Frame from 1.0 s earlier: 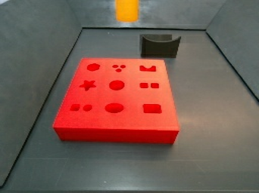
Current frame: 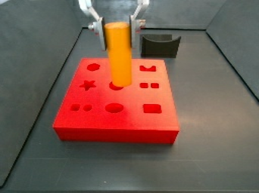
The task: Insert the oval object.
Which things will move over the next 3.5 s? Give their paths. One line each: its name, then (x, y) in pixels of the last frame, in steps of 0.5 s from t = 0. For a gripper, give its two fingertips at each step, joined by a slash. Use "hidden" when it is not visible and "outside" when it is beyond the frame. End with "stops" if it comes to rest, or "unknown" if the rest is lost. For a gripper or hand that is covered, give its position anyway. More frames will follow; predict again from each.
orange oval peg: (119, 54) (113, 65) (116, 83) (113, 87) (113, 92) (112, 98) (110, 103) (109, 108)
robot gripper: (105, 50)/(133, 48) (98, 62)/(125, 60) (102, 81)/(128, 79) (100, 86)/(124, 85) (100, 91)/(124, 89) (99, 97)/(123, 95) (98, 102)/(121, 101) (98, 107)/(119, 106)

